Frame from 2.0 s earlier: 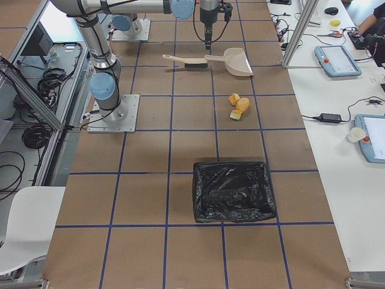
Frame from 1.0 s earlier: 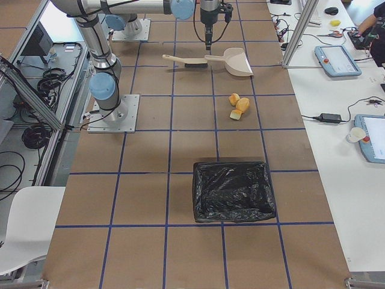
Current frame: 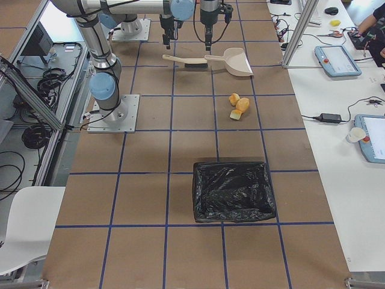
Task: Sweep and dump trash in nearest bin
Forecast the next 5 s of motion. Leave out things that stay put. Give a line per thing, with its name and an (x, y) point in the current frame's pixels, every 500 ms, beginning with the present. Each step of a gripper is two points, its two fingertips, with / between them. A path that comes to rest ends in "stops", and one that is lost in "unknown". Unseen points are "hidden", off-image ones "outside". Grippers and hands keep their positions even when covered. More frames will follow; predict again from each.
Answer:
beige hand brush with black bristles: (189, 61) (189, 61) (189, 61) (189, 61) (189, 61) (189, 61) (189, 62) (187, 56) (187, 46) (188, 35) (190, 25)
robot's left gripper: (173, 40)/(169, 49) (172, 47)/(169, 56) (172, 52)/(169, 61) (171, 54)/(169, 62) (171, 55)/(169, 62) (171, 56)/(170, 61) (171, 57)/(170, 60) (169, 51)/(168, 54) (166, 39)/(166, 42) (170, 32)/(169, 35) (176, 26)/(175, 29)
robot's right gripper: (209, 38)/(208, 50) (209, 38)/(208, 50) (209, 38)/(208, 50) (209, 38)/(208, 50) (209, 38)/(208, 50) (210, 38)/(210, 50) (211, 38)/(210, 50) (213, 40)/(213, 52) (215, 49)/(216, 61) (213, 47)/(215, 58) (211, 48)/(215, 58)

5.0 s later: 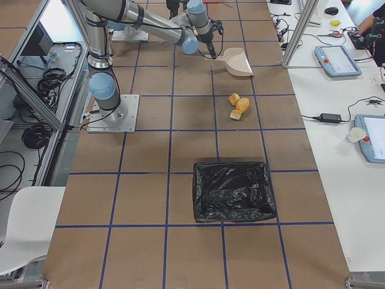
beige hand brush with black bristles: (189, 25) (192, 26) (195, 28) (196, 26) (199, 24) (209, 31) (219, 38) (229, 50) (236, 66) (235, 78) (233, 86)
beige dustpan: (235, 61) (235, 61) (235, 61) (237, 58) (243, 59) (244, 81) (245, 102) (244, 119) (243, 129) (244, 134) (244, 134)
robot's left gripper: (176, 27)/(175, 29) (178, 25)/(177, 27) (178, 24)/(178, 27) (179, 24)/(178, 26) (180, 23)/(179, 25) (186, 21)/(185, 24) (197, 28)/(197, 30) (210, 44)/(210, 46) (216, 62)/(216, 65) (215, 74)/(215, 77) (214, 83)/(214, 85)
robot's right gripper: (211, 48)/(215, 58) (211, 52)/(215, 62) (211, 53)/(214, 62) (212, 56)/(214, 60) (220, 53)/(221, 57) (222, 66)/(226, 70) (227, 99)/(233, 102) (240, 129)/(247, 131) (243, 143)/(250, 143) (245, 149)/(252, 148) (244, 151)/(250, 151)

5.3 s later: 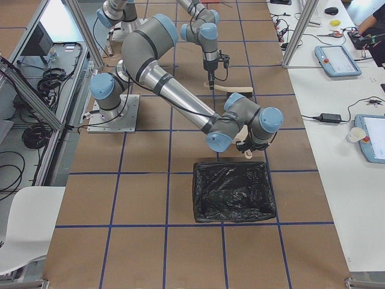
beige hand brush with black bristles: (232, 90) (231, 95) (230, 101) (229, 104) (228, 104) (226, 104) (226, 103) (227, 101) (228, 99) (235, 92) (236, 82)
beige dustpan: (244, 134) (244, 129) (245, 125) (246, 122) (246, 120) stops
robot's left gripper: (213, 86)/(213, 88) (211, 89)/(212, 92) (212, 97)/(212, 100) (210, 99)/(210, 102) (206, 101)/(206, 104) (205, 99)/(205, 102) (206, 99)/(205, 102) (207, 98)/(207, 100) (208, 97)/(208, 99) (213, 94)/(213, 97) (221, 80)/(221, 82)
robot's right gripper: (243, 151)/(250, 151) (243, 149)/(250, 149) (244, 145)/(250, 145) (245, 140)/(251, 139) (246, 136)/(252, 135) stops

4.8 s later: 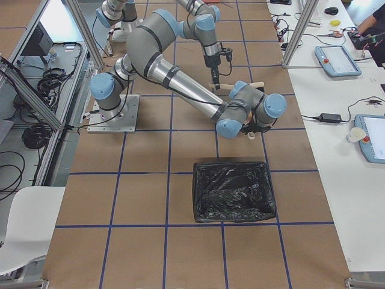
beige hand brush with black bristles: (241, 87) (228, 72) (216, 56) (202, 53) (195, 55) (193, 57) (192, 60) (190, 62) (189, 63) hidden (189, 63)
beige dustpan: (247, 116) (247, 120) (247, 124) (246, 147) (242, 174) (236, 196) (233, 208) (235, 197) (234, 177) (232, 143) (234, 118)
round orange bread roll: hidden hidden (257, 118) (258, 143) (256, 163) (251, 174) (247, 181) (246, 180) stops
small orange bread chunk: hidden hidden hidden (239, 149) hidden hidden hidden hidden (211, 191) stops
robot's left gripper: (219, 86)/(219, 89) (220, 65)/(220, 67) (200, 49)/(200, 51) (180, 46)/(180, 49) (175, 48)/(175, 51) (173, 51)/(173, 53) (174, 52)/(173, 55) (174, 50)/(173, 56) (175, 50)/(174, 56) (178, 46)/(176, 53) (187, 37)/(187, 44)
robot's right gripper: (246, 133)/(252, 132) (242, 137)/(249, 137) (239, 139)/(246, 140) (232, 166)/(240, 168) (218, 192)/(226, 196) (212, 213)/(221, 216) (228, 214)/(239, 216) (240, 202)/(251, 203) (227, 172)/(238, 173) (210, 134)/(219, 137) (212, 109)/(219, 113)

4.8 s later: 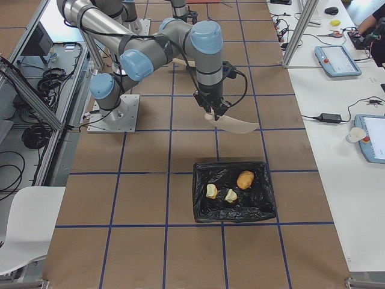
beige dustpan: (233, 123) (236, 106) (239, 89) (240, 74) (241, 64) (241, 58) (242, 58) (242, 60) (241, 61) stops
robot's left gripper: (183, 41)/(183, 48) (191, 24)/(191, 32) outside/(196, 6) outside outside outside outside outside stops
robot's right gripper: (210, 116)/(217, 120) (215, 97)/(220, 101) (220, 77)/(223, 82) (221, 59)/(223, 64) (222, 49)/(223, 53) (223, 43)/(224, 47) (223, 46)/(224, 49) (222, 49)/(223, 52) (220, 51)/(220, 54) (218, 48)/(219, 56) (220, 42)/(221, 51)

